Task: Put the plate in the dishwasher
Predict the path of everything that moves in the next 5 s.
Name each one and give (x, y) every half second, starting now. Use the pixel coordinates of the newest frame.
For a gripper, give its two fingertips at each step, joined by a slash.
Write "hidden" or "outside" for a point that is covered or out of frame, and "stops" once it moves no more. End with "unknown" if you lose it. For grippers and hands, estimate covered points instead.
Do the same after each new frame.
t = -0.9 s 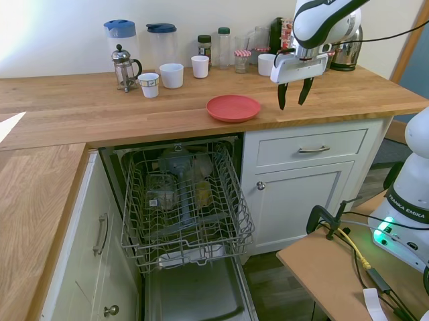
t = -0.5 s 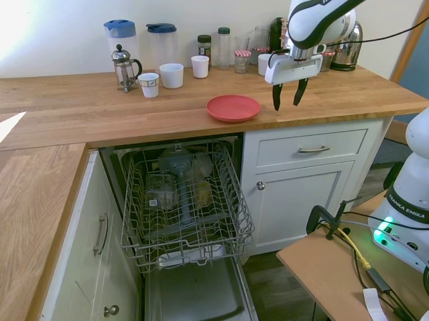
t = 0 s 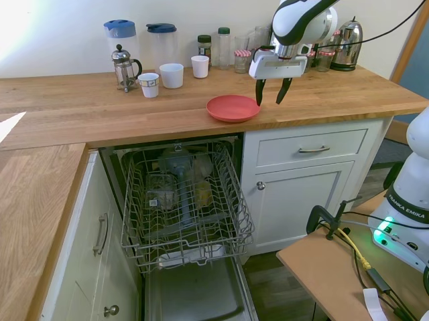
red plate: (233, 108) (233, 108) (233, 108) (232, 108) (219, 108) (205, 107) (190, 106) (181, 127) (171, 148) (162, 169) (163, 180)
gripper: (267, 194)/(257, 202) (260, 199)/(248, 204) (256, 201)/(246, 206) (253, 203)/(248, 206) (250, 203)/(249, 204) (237, 201)/(237, 201) (227, 206)/(227, 206) (228, 228)/(228, 228) (222, 254)/(222, 254) (206, 292)/(206, 292) (196, 312)/(196, 312)

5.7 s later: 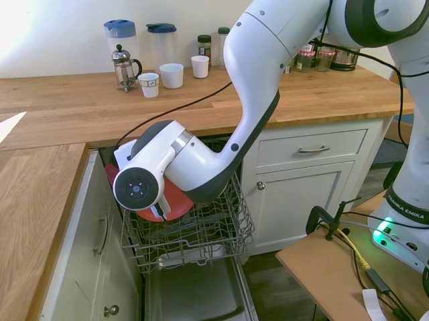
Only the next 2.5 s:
red plate: (163, 195) (164, 204) (165, 213) stops
gripper: outside outside outside outside (178, 277)/(186, 304) (196, 210)/(193, 238)

